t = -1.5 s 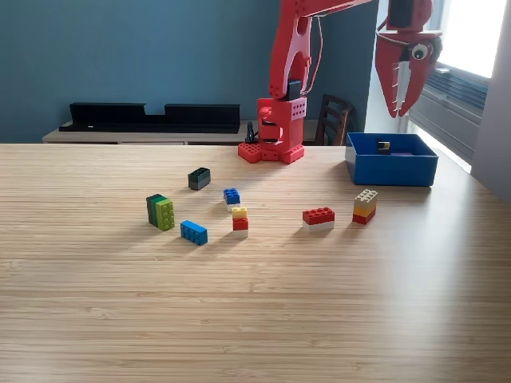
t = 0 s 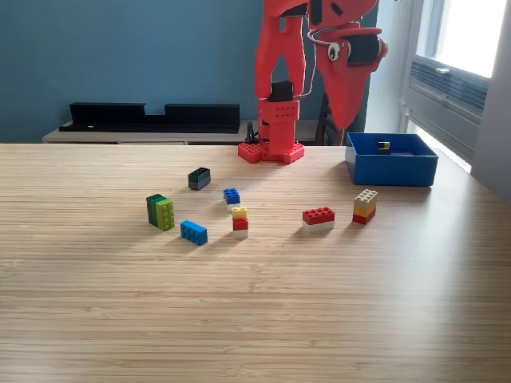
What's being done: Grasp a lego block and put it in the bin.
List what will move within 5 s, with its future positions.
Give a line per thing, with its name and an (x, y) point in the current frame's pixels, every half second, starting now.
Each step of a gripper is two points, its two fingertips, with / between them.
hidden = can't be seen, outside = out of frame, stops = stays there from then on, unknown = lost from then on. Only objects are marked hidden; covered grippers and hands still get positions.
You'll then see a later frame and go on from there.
white, yellow and red lego stack: (365, 207) (365, 207) (365, 207) (365, 207) (364, 206) (366, 194) (387, 148) (401, 114) (403, 111) (405, 128) (407, 145)
gripper: (343, 131)/(343, 131) (340, 162)/(350, 166) (361, 161)/(392, 167) (350, 192)/(380, 207) (352, 214)/(375, 227) (363, 206)/(369, 209) (383, 170)/(389, 173) (402, 113)/(409, 113) (394, 117)/(400, 118) (392, 119)/(418, 122) (381, 128)/(382, 128)

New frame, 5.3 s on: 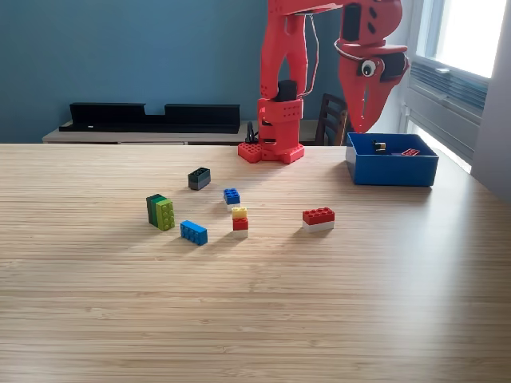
red and white lego block: (319, 219) (319, 219) (319, 219) (319, 219) (319, 219) (318, 219) (320, 213) (351, 171) (390, 120) (403, 128) (398, 152)
gripper: (359, 135)/(359, 135) (354, 139)/(354, 140) (341, 154)/(341, 154) (326, 183)/(334, 190) (309, 201)/(319, 214) (311, 227)/(319, 239) (315, 220)/(317, 224) (326, 182)/(329, 185) (389, 131)/(396, 132) (398, 128)/(405, 129) (398, 129)/(428, 130)

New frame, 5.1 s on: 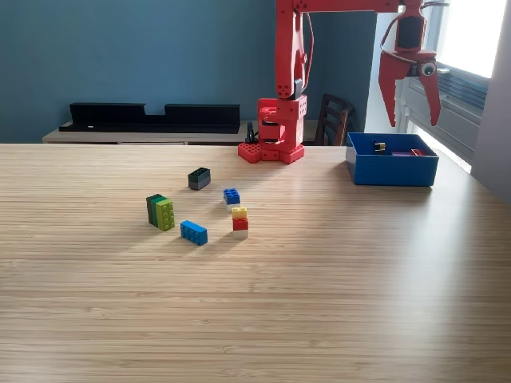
gripper: (398, 129)/(426, 130) (384, 145)/(384, 145) (351, 168)/(351, 168) (347, 171)/(347, 171) (320, 183)/(320, 183) (275, 191)/(275, 191) (265, 190)/(265, 190) (248, 184)/(248, 184) (234, 184)/(234, 184) (233, 184)/(233, 184) (233, 190)/(233, 190)

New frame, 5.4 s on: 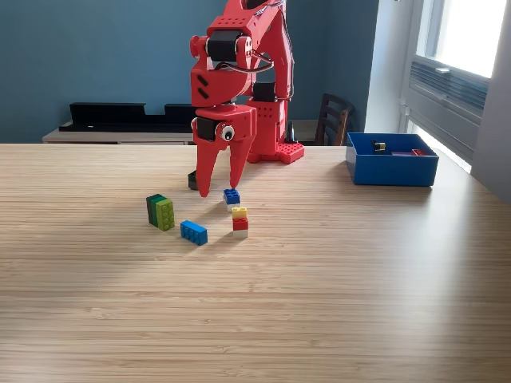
blue and white lego block: (232, 199) (232, 199) (231, 200) (231, 200) (266, 183) (340, 142) (413, 102) (407, 133) (408, 155) stops
gripper: (231, 193)/(210, 199) (239, 195)/(215, 202) (236, 201)/(221, 206) (232, 207)/(219, 210) (241, 203)/(236, 205) (313, 139)/(314, 140) (410, 113)/(418, 112) (401, 143)/(408, 144) (405, 139)/(433, 144) (357, 155)/(357, 155) (333, 158)/(333, 158)

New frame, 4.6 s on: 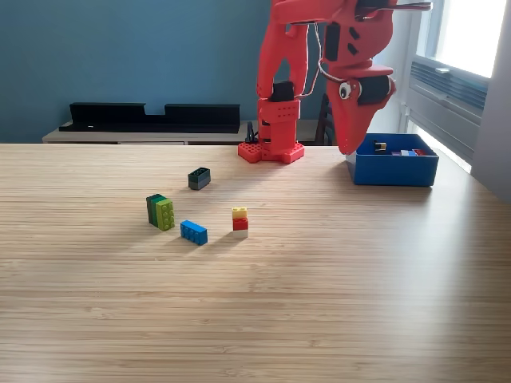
light blue lego brick: (194, 232) (194, 232) (194, 232) (194, 232) (194, 232) (194, 232) (194, 232) (197, 229) (201, 221) (241, 193) (326, 147)
gripper: (346, 156)/(346, 156) (326, 159)/(326, 159) (273, 165)/(273, 165) (220, 180)/(206, 183) (213, 201)/(189, 208) (194, 218)/(172, 226) (209, 232)/(190, 242) (211, 233)/(207, 235) (211, 234)/(207, 236) (211, 203)/(207, 205) (314, 136)/(315, 137)

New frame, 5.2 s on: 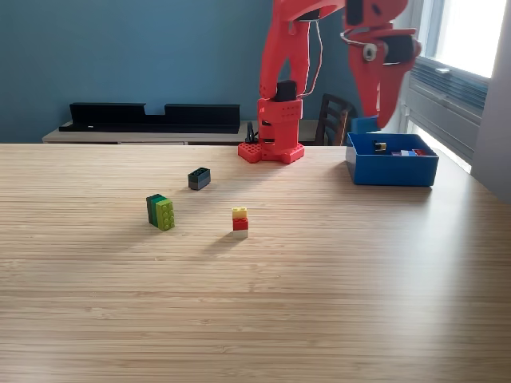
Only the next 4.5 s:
light blue lego brick: (366, 125) (407, 125) (401, 153) hidden hidden hidden hidden hidden hidden hidden
gripper: (375, 129)/(378, 129) (406, 120)/(410, 121) (406, 121)/(437, 124) (400, 127)/(400, 127) (362, 138)/(362, 138) (350, 147)/(350, 147) (300, 179)/(300, 179) (257, 190)/(265, 204) (250, 203)/(260, 217) (237, 219)/(243, 235)

